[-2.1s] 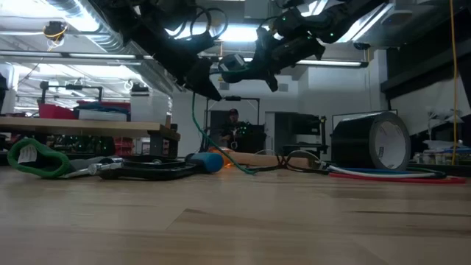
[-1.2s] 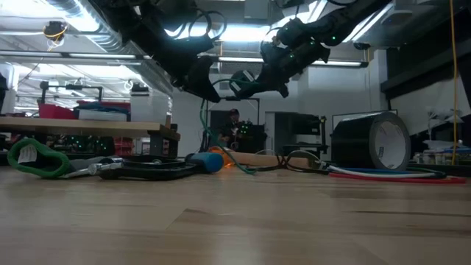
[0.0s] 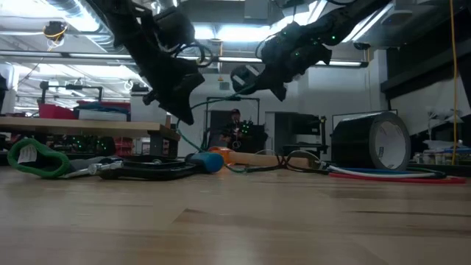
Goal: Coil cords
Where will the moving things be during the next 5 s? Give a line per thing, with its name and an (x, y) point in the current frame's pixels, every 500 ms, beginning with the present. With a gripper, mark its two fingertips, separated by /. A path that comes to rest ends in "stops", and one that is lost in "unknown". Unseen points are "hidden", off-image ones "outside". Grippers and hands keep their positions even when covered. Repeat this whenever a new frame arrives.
green cord: (206, 131) (205, 132) (221, 130) (233, 119) (233, 112) (226, 115) (216, 107) (209, 105) (209, 106) (209, 108) (210, 110)
black cord spool: (245, 79) (244, 86) (251, 109) (243, 99) (228, 83) (225, 74) (220, 56) (220, 52) (226, 60) (233, 72) (241, 83)
robot's left gripper: (191, 123)/(191, 123) (187, 125)/(187, 125) (204, 115)/(204, 115) (233, 74)/(233, 74) (242, 64)/(242, 64) (235, 80)/(235, 80) (229, 84)/(229, 84) (215, 103)/(216, 103) (205, 113)/(206, 113) (199, 119)/(199, 119) (195, 120)/(196, 120)
robot's right gripper: (250, 88)/(250, 88) (252, 98)/(252, 99) (257, 111)/(257, 111) (257, 107)/(257, 107) (234, 87)/(235, 87) (233, 83)/(233, 83) (224, 63)/(224, 63) (223, 58)/(223, 59) (230, 66)/(230, 66) (235, 72)/(235, 72) (246, 91)/(247, 92)

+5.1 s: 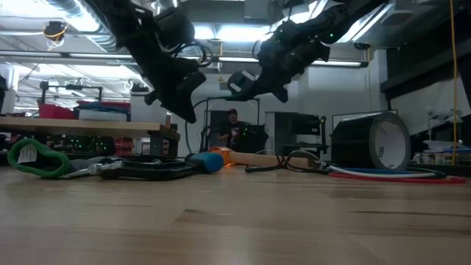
green cord: (210, 110) (208, 110) (230, 110) (237, 102) (236, 96) (232, 92) (224, 90) (215, 88) (213, 86) (215, 82) (214, 78)
black cord spool: (242, 85) (238, 88) (249, 107) (242, 100) (230, 86) (223, 77) (222, 74) (221, 70) (221, 66) (220, 61) (220, 61)
robot's left gripper: (193, 121)/(193, 121) (194, 121)/(194, 121) (215, 104)/(215, 104) (236, 78)/(236, 78) (240, 72)/(240, 72) (241, 70)/(241, 70) (241, 70)/(242, 69) (238, 72)/(239, 72) (236, 79)/(237, 78) (231, 87)/(233, 86) (229, 91)/(230, 90)
robot's right gripper: (249, 93)/(249, 94) (244, 95)/(244, 96) (258, 113)/(259, 113) (251, 107)/(251, 107) (237, 92)/(237, 92) (230, 82)/(230, 82) (230, 82)/(230, 82) (226, 77)/(226, 77) (225, 75)/(225, 76) stops

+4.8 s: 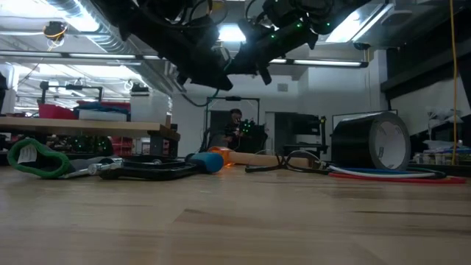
green cord: (214, 78) (214, 78) (215, 73) (213, 80) (222, 98) (226, 97) (230, 97) (233, 96) stops
black cord spool: (219, 61) (220, 60) (220, 46) (227, 57) (245, 90) (244, 93) (242, 96) stops
robot's left gripper: (230, 89)/(231, 88) (228, 92)/(229, 91) (230, 89)/(230, 88) (217, 103)/(217, 103) (209, 111)/(209, 111) (217, 104)/(217, 104) (229, 92)/(229, 91) (231, 90)/(233, 88) (233, 88)/(234, 86) (232, 89)/(233, 87) (234, 86)/(234, 86)
robot's right gripper: (225, 72)/(225, 72) (225, 71)/(225, 71) (218, 52)/(218, 53) (231, 65)/(231, 66) (255, 102)/(255, 102) (251, 107)/(251, 107) stops

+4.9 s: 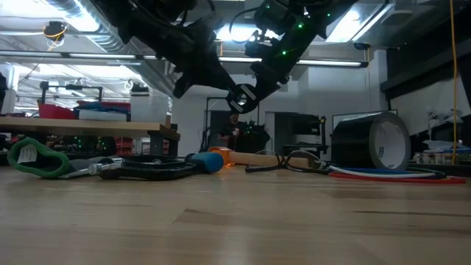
green cord: (238, 98) (232, 90) (227, 83) (223, 76) (224, 73) (226, 69) (234, 67) (240, 61) (243, 57) (246, 54) (248, 52)
black cord spool: (243, 99) (235, 91) (228, 83) (223, 76) (225, 70) (227, 64) (236, 60) (244, 56) (248, 53) (250, 50) (252, 48)
robot's left gripper: (233, 88)/(233, 88) (240, 77)/(240, 77) (245, 66)/(245, 66) (244, 67)/(244, 67) (235, 81)/(235, 81) (227, 90)/(227, 90) (227, 89)/(227, 89) (229, 81)/(229, 81) (231, 76)/(233, 75) (234, 70)/(239, 66) (237, 68)/(242, 63)
robot's right gripper: (252, 105)/(252, 105) (243, 101)/(243, 101) (230, 88)/(230, 88) (228, 85)/(228, 85) (225, 80)/(225, 81) (230, 75)/(230, 76) (242, 66)/(242, 67) (252, 64)/(252, 65) (253, 61)/(253, 62) stops

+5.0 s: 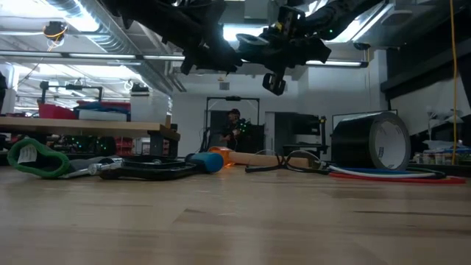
green cord: (248, 52) (245, 54) (249, 49) (250, 48) (251, 47) (252, 45) (252, 45) (245, 28) (241, 28) (238, 31) (206, 20)
black cord spool: (252, 48) (250, 50) (254, 47) (254, 47) (254, 46) (254, 44) (254, 44) (247, 26) (242, 26) (240, 30) (208, 18)
robot's left gripper: (237, 68)/(242, 63) (240, 65)/(244, 59) (242, 62)/(242, 61) (242, 61)/(243, 60) (242, 59)/(245, 56) (243, 59)/(244, 58) (242, 61)/(242, 61) (238, 45)/(238, 45) (235, 48)/(235, 48) (231, 50)/(231, 50) (205, 34)/(205, 34)
robot's right gripper: (253, 60)/(253, 61) (252, 63)/(252, 64) (254, 58)/(254, 59) (254, 60)/(253, 60) (253, 62)/(252, 63) (249, 60)/(249, 61) (249, 60)/(249, 60) (248, 41)/(248, 42) (244, 33)/(241, 40) (241, 40)/(238, 51) (246, 29)/(244, 39)

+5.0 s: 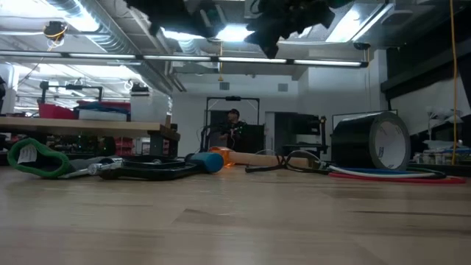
green cord: (206, 20) (179, 49) (151, 77) (124, 106) (119, 129) (112, 146) (111, 152) stops
black cord spool: (208, 18) (180, 47) (153, 76) (125, 105) (121, 128) (113, 146) (112, 151) stops
robot's left gripper: (205, 34)/(205, 34) (146, 31)/(146, 31) (117, 77)/(117, 77) (127, 112)/(127, 112) (121, 133)/(121, 133) (109, 155)/(109, 155) (97, 169)/(103, 165) (91, 173)/(102, 167) (112, 154)/(118, 148) (146, 83)/(148, 75) (125, 60)/(125, 53)
robot's right gripper: (246, 29)/(244, 39) (271, 10)/(269, 21) outside/(293, 8) (309, 3)/(308, 11) (315, 20)/(314, 28) (316, 44)/(315, 51) (317, 46)/(315, 53) (317, 47)/(315, 53) (317, 46)/(315, 53) (326, 27)/(324, 34) outside/(359, 9)

